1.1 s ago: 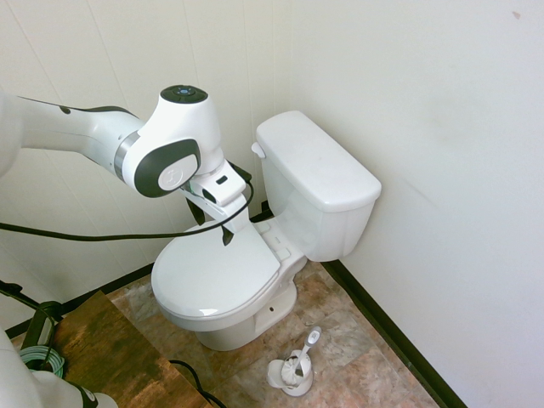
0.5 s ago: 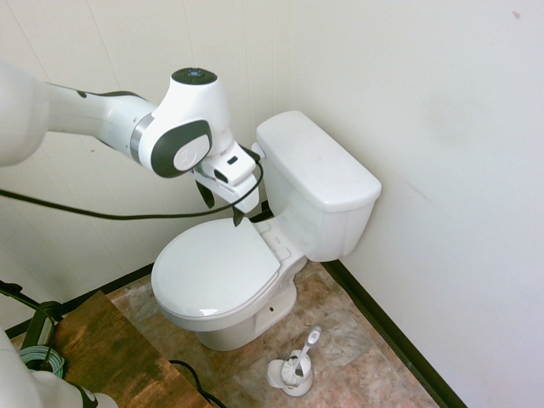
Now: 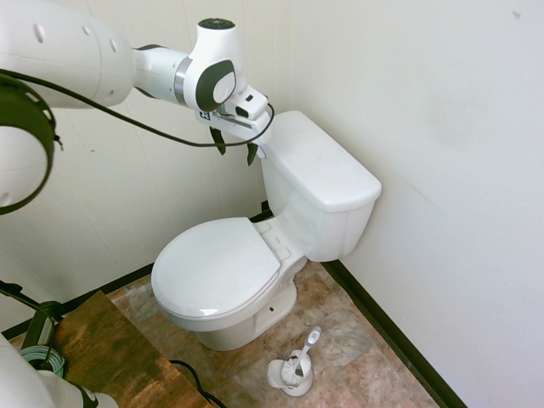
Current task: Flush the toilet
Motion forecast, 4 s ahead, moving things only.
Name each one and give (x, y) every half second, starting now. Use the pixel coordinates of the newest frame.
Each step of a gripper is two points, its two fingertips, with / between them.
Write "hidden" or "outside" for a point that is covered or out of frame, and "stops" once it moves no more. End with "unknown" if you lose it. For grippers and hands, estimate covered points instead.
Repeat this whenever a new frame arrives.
robot gripper: (223, 155)/(249, 165) (230, 144)/(255, 152) (238, 139)/(256, 145) (249, 141)/(257, 144) (254, 143)/(256, 144) (252, 151)/(254, 152) (252, 152)/(254, 153) (250, 145)/(253, 146) (246, 147)/(248, 148)

